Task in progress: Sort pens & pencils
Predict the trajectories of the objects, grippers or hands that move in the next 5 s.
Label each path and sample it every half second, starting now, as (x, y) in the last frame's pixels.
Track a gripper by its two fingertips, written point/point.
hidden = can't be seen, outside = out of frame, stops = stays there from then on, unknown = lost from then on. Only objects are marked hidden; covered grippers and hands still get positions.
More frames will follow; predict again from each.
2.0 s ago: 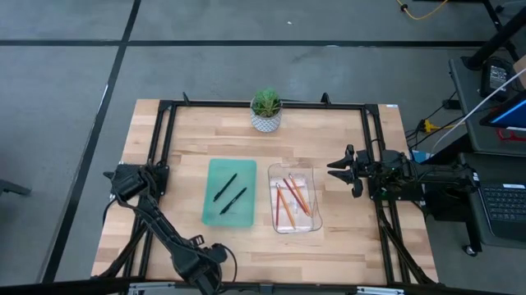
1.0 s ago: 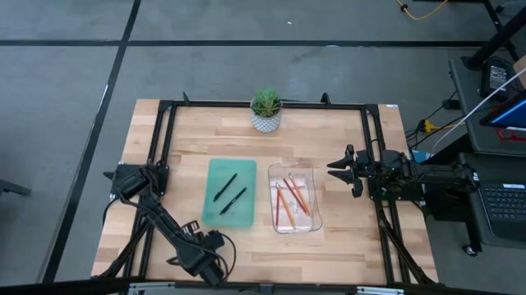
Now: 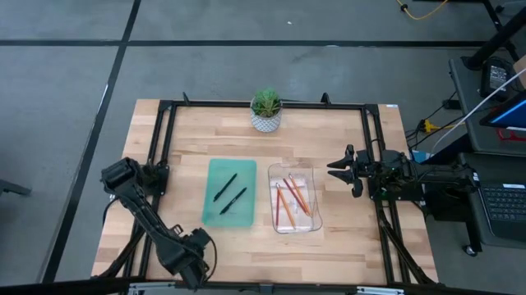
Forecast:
black pen: hidden hidden hidden hidden hidden hidden hidden (210, 223) (223, 205) (230, 191) (233, 187)
robot's left gripper: (191, 248)/(195, 254) (192, 250)/(195, 255) (188, 250)/(191, 256) (188, 251)/(191, 256) (188, 252)/(190, 256) (189, 252)/(190, 253) (186, 247)/(186, 248) (194, 242)/(194, 242) (231, 197)/(231, 198) (235, 178)/(236, 178) (234, 185)/(235, 185)

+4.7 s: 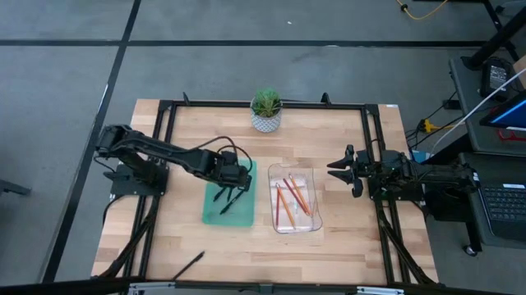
black pen: (233, 185) (233, 188) (235, 191) (238, 194) stops
robot's left gripper: (235, 180)/(236, 181) (235, 187)/(235, 188) (234, 188)/(237, 189) (231, 193)/(234, 195) (213, 208)/(220, 213) (208, 248)/(213, 255) (193, 267)/(199, 273) (191, 267)/(197, 273) (192, 254)/(198, 260) stops

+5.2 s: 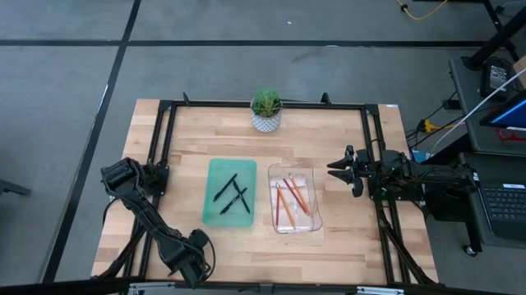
black pen: (183, 263) (186, 259) (189, 254) (190, 251) (190, 251) hidden hidden hidden hidden hidden hidden
robot's left gripper: (192, 251)/(195, 254) (192, 249)/(193, 250) (193, 247)/(194, 247) (211, 228)/(211, 228) (199, 238)/(199, 238) (187, 249)/(188, 249) (185, 246)/(194, 250) (186, 249)/(195, 252) (192, 251)/(194, 251) (193, 250)/(194, 251) (189, 247)/(189, 248)

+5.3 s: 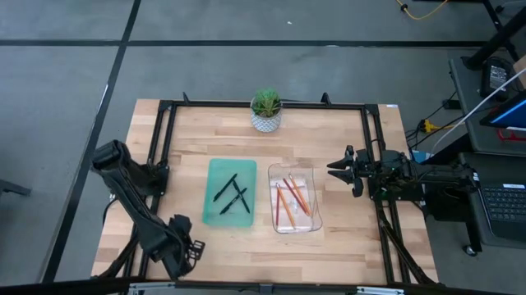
robot's left gripper: (184, 246)/(185, 246) (208, 216)/(209, 216) (227, 190)/(228, 190) (226, 185)/(230, 187) (228, 187)/(232, 189) (229, 167)/(230, 173) (207, 152)/(206, 159) (193, 157)/(191, 163) (202, 169)/(200, 174) (206, 176)/(204, 182) (207, 176)/(205, 182)
robot's right gripper: (328, 172)/(327, 166) (328, 172)/(327, 166) (328, 172)/(327, 167) (328, 172)/(327, 167) (328, 172)/(327, 167) (328, 172)/(327, 167) (328, 172)/(327, 166) (328, 172)/(327, 166) (327, 171)/(327, 165) (327, 162)/(328, 155) (327, 163)/(328, 157)

